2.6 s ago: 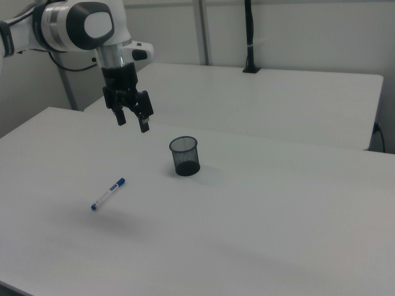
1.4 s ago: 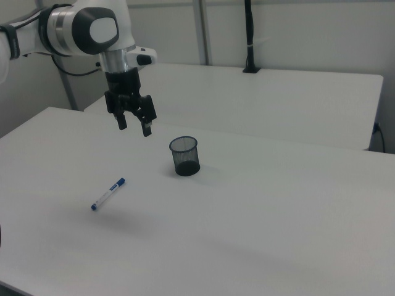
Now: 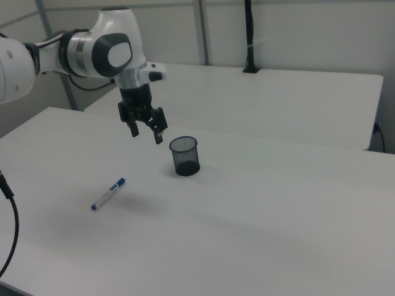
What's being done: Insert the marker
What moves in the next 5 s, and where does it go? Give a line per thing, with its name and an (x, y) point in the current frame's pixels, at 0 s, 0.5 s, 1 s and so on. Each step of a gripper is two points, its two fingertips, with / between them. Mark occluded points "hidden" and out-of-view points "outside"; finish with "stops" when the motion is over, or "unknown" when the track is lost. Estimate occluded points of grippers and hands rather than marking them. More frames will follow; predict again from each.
blue and white marker: (108, 194) (108, 194) (108, 194) (108, 194) (108, 194) (108, 194) (108, 194) (108, 194) (108, 195) (109, 195) (112, 173)
gripper: (159, 143)/(138, 136) (157, 150)/(136, 144) (153, 160)/(131, 154) (133, 170)/(112, 164) (135, 170)/(115, 165) (135, 174)/(116, 169) (129, 181)/(112, 176) (125, 183)/(115, 180) (126, 185)/(117, 183) (123, 185)/(119, 184) (124, 175)/(121, 174)

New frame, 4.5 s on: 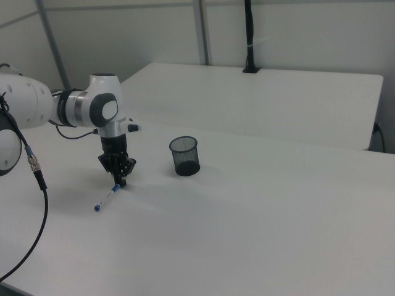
blue and white marker: (109, 195) (112, 172) (132, 152) (161, 132) (191, 113) (185, 123) (185, 133) (186, 143) (187, 151) stops
gripper: (123, 185)/(119, 184) (125, 173)/(121, 172) (142, 124)/(138, 123) (187, 86)/(183, 85) (202, 92)/(198, 90) (194, 107)/(190, 106) (195, 119)/(191, 118) (197, 126)/(187, 123) (195, 115)/(183, 111) (152, 129)/(133, 121) (133, 133)/(111, 127)

